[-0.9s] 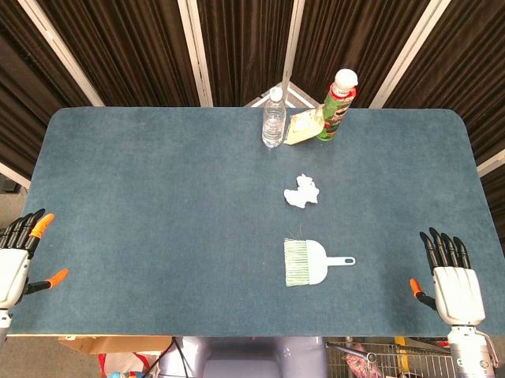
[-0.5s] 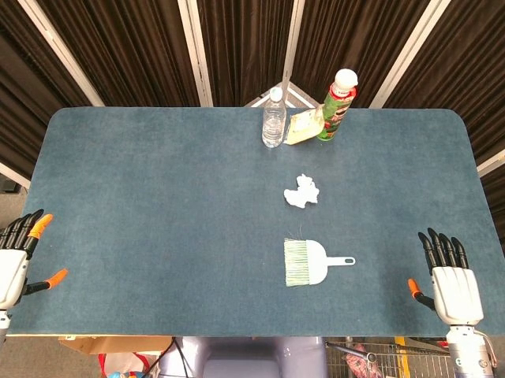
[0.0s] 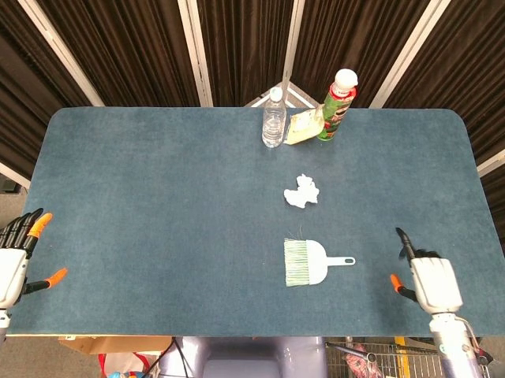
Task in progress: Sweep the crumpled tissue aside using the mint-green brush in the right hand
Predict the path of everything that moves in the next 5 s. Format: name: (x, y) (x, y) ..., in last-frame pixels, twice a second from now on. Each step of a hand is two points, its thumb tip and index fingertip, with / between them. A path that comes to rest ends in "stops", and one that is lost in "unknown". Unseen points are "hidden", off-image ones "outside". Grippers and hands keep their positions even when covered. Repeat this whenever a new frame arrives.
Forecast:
mint-green hand brush: (312, 262) (312, 262) (312, 262) (312, 262) (310, 261) (307, 249) (294, 221) (286, 203) (308, 186) (343, 172) (327, 175)
crumpled white tissue: (304, 183) (304, 183) (304, 183) (304, 183) (304, 183) (304, 183) (304, 183) (304, 183) (303, 185) (315, 174) (324, 165)
crumpled white tissue: (294, 198) (294, 198) (294, 198) (294, 198) (294, 198) (294, 198) (294, 198) (296, 198) (307, 197) (329, 191) (337, 187)
crumpled white tissue: (310, 195) (310, 195) (310, 195) (310, 195) (310, 195) (310, 195) (310, 195) hidden hidden (366, 193) (366, 193)
crumpled white tissue: (309, 190) (309, 190) (309, 190) (309, 190) (309, 190) (309, 190) (309, 190) hidden hidden (366, 180) (366, 180)
left robot hand: (65, 269)/(51, 214) (67, 269)/(52, 213) (69, 269)/(55, 214) (69, 269)/(55, 214) (70, 270)/(56, 214) (70, 270)/(57, 214) (71, 269)/(57, 213) (72, 269)/(58, 213) (73, 269)/(59, 213) (74, 269)/(61, 213) (76, 269)/(64, 212)
right robot hand: (392, 276)/(397, 228) (355, 273)/(351, 246) (344, 270)/(343, 250) (341, 271)/(340, 254) (339, 270)/(340, 255) (337, 258)/(338, 244) (324, 228)/(325, 215) (312, 208)/(311, 195) (331, 192)/(329, 178) (369, 179)/(366, 165) (351, 182)/(350, 167)

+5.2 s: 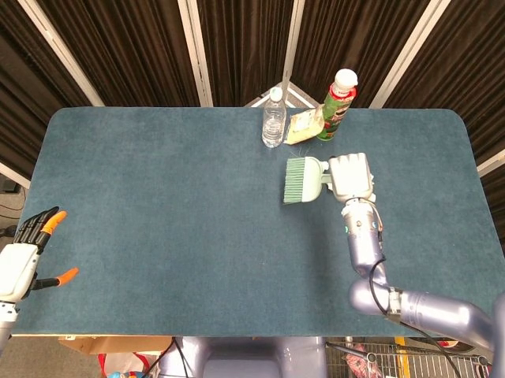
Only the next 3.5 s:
mint-green hand brush: (310, 180) (313, 178) (346, 170) (406, 172) (373, 182) (314, 225) (300, 250) (303, 253)
crumpled white tissue: (324, 165) (324, 165) hidden (342, 162) stops
crumpled white tissue: (337, 187) (337, 187) (339, 187) (360, 189) stops
crumpled white tissue: (366, 193) (366, 193) (366, 193) (378, 191) stops
crumpled white tissue: (366, 180) (366, 180) (366, 180) (380, 170) hidden (382, 167) stops
right robot hand: (332, 186)/(331, 171) (331, 183)/(331, 169) (368, 176)/(366, 163) (424, 178)/(425, 164) (403, 192)/(403, 177) (346, 233)/(348, 219) (336, 253)/(334, 234) (364, 252)/(358, 214)

